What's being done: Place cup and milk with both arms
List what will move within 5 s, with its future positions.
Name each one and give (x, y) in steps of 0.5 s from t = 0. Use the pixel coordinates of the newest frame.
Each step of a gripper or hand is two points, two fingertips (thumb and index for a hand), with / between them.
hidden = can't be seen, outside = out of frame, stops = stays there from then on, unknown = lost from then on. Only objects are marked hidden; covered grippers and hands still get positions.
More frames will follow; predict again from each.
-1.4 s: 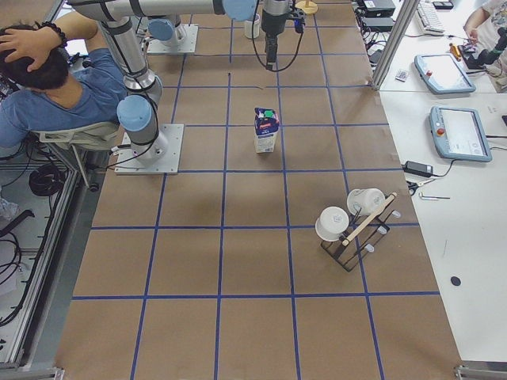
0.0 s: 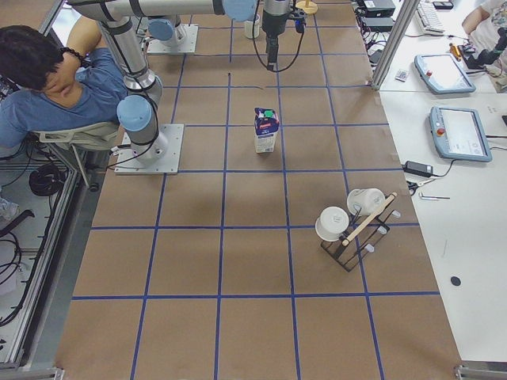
left gripper: (271, 70)/(271, 65) (271, 70)/(271, 65) (271, 70)/(271, 65) (271, 70)/(271, 65) (271, 70)/(271, 65) (271, 70)/(271, 65) (273, 77)/(273, 71) (276, 87)/(276, 81) (280, 98)/(280, 92) (276, 106)/(276, 100) (272, 115)/(272, 108)
human hand: (46, 89)/(38, 84) (43, 76)/(27, 71) (40, 63)/(16, 58) (40, 59)/(21, 53) (40, 58)/(32, 51) (43, 78)/(36, 71) outside outside outside outside outside

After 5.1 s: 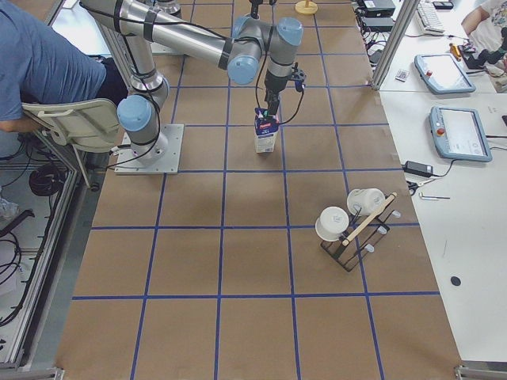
blue and white milk carton: (266, 130) (266, 130) (266, 130) (267, 130) (267, 130) (269, 128) (272, 123) (280, 113) (290, 102) (300, 91) (304, 88)
white cup: hidden hidden (266, 24) (280, 40) (293, 57) (303, 72) (302, 79) hidden hidden hidden hidden
left gripper: (271, 117)/(271, 110) (269, 119)/(269, 112) (268, 120)/(268, 113) (268, 120)/(268, 114) (268, 120)/(268, 114) (271, 117)/(271, 112) (273, 111)/(273, 105) (281, 101)/(281, 96) (291, 90)/(291, 85) (300, 78)/(300, 74) (305, 76)/(305, 71)
right gripper: (254, 21)/(254, 17) (260, 19)/(260, 14) (268, 22)/(268, 17) (283, 38)/(282, 33) (297, 54)/(297, 49) (308, 68)/(307, 64) (306, 76)/(305, 71) outside outside outside outside

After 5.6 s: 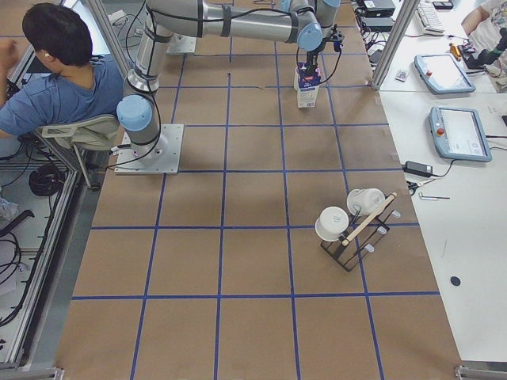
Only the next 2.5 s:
left gripper: (310, 74)/(310, 70) (311, 74)/(310, 69) (311, 73)/(311, 67) (311, 72)/(310, 66) (302, 66)/(302, 60) (297, 63)/(297, 57)

